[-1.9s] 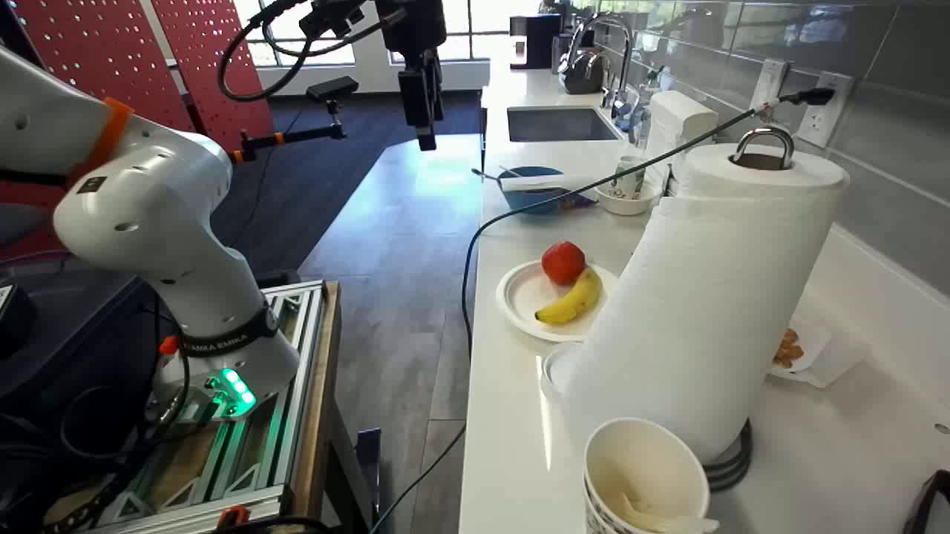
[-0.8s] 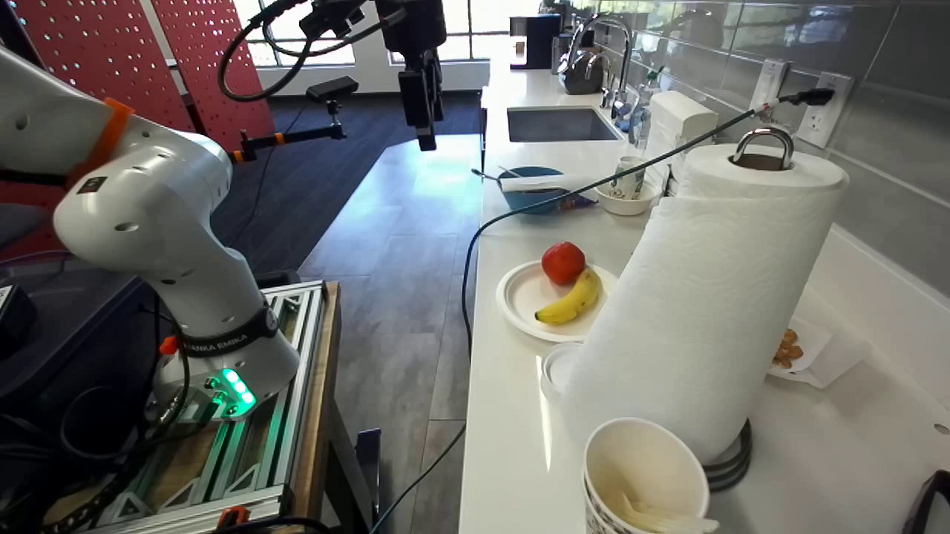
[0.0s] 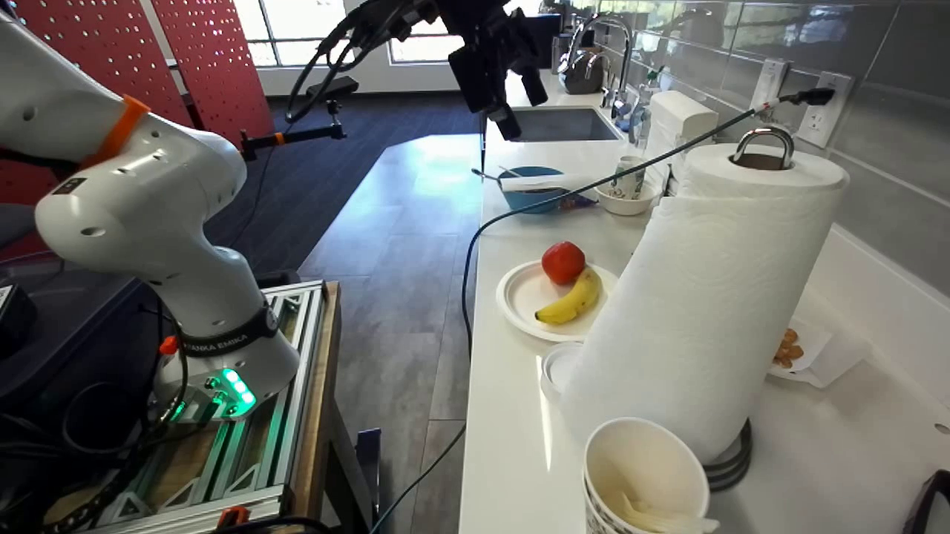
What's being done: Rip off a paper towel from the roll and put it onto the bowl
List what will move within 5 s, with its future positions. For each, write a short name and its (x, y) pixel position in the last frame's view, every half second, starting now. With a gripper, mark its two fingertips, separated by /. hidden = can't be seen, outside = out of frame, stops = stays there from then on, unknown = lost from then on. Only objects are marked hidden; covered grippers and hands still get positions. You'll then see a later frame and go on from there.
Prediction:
white paper towel piece: (647, 255) (647, 255) (647, 255) (647, 255) (647, 255) (647, 255) (651, 256) (649, 257) (637, 258) (621, 258) (606, 258)
paper towel roll on holder: (715, 304) (715, 304) (715, 304) (715, 304) (715, 304) (715, 304) (718, 305) (719, 306) (713, 305) (703, 305) (694, 304)
gripper: (514, 138)/(539, 107) (545, 132)/(594, 94) (541, 135)/(608, 98) (544, 152)/(613, 117) (562, 194)/(634, 160) (591, 210)/(658, 175) (623, 221)/(687, 186) (629, 236)/(696, 204) (605, 227)/(678, 206) (588, 223)/(662, 212) (600, 240)/(632, 235)

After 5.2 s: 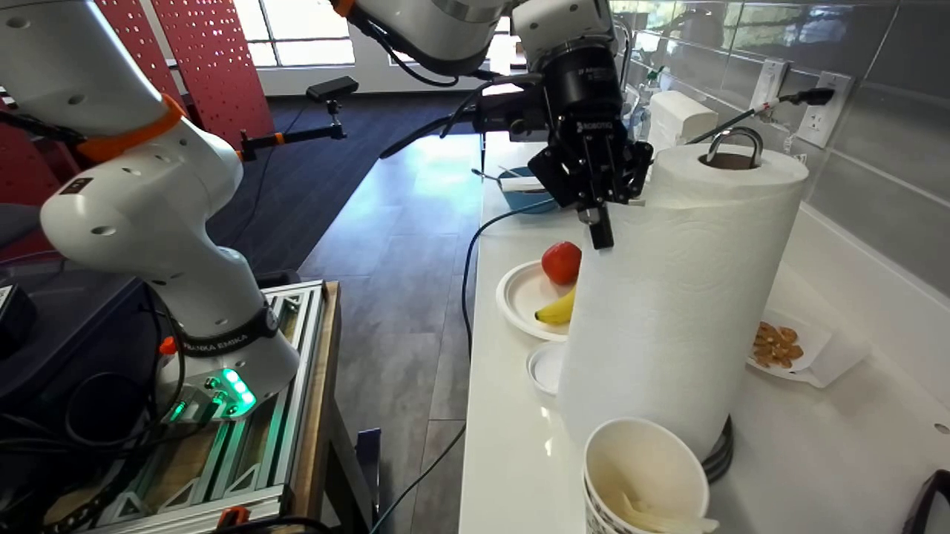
white paper towel piece: (600, 258) (581, 259) (563, 261) (541, 275) (528, 294) (520, 309) (512, 322) (505, 336) (502, 339) stops
paper towel roll on holder: (690, 304) (684, 305) (678, 307) (673, 308) (670, 310) (668, 312) stops
gripper: (606, 247)/(620, 244) (602, 233)/(603, 233) (588, 248)/(589, 248) (570, 270)/(571, 270) (555, 291)/(556, 291) (546, 315)/(546, 315) (540, 327)/(540, 327) (534, 339)/(534, 339) (524, 355)/(525, 355) (515, 366)/(515, 366) (516, 350)/(516, 350)

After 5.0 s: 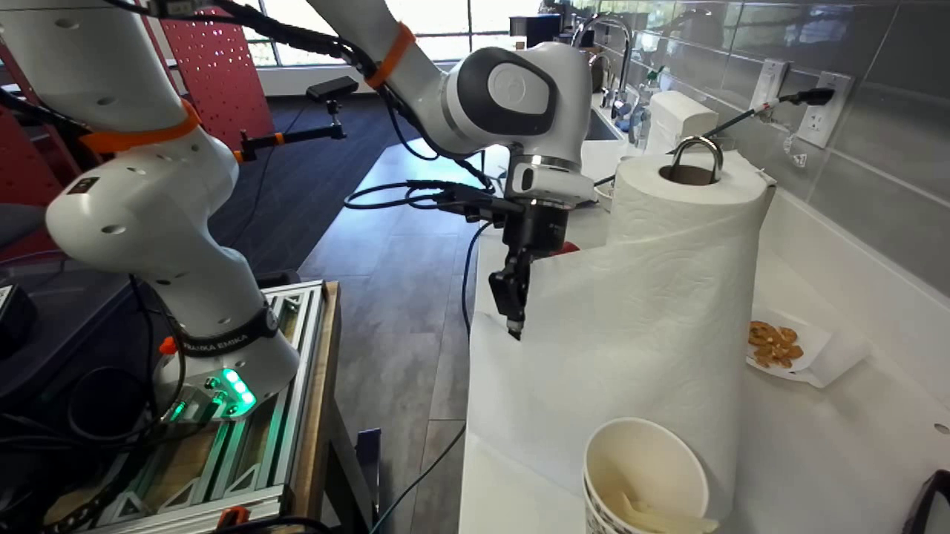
white paper towel piece: (497, 340) (511, 326) (519, 318) (515, 304) (505, 288) (492, 267) (495, 220) (503, 175) (527, 144) (526, 144) (520, 153)
gripper: (516, 350)/(516, 350) (522, 329)/(523, 329) (528, 316)/(528, 316) (521, 301)/(521, 301) (514, 285)/(514, 285) (506, 272)/(506, 272) (505, 250)/(505, 250) (520, 161)/(520, 161) (543, 130)/(544, 130) (544, 130)/(544, 130) (535, 138)/(535, 137)

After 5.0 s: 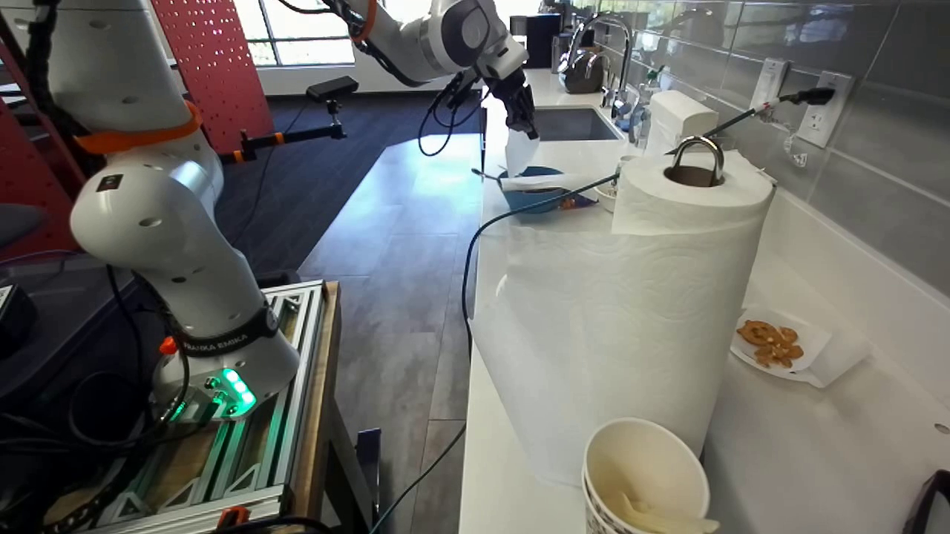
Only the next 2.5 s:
white paper towel piece: (520, 153) (528, 159) (536, 166) (541, 172) (537, 176) (534, 180)
gripper: (535, 138)/(535, 137) (538, 117)/(538, 116) (556, 135)/(556, 135) (548, 174)/(549, 171) (535, 152)/(538, 136) (530, 93)/(528, 85)

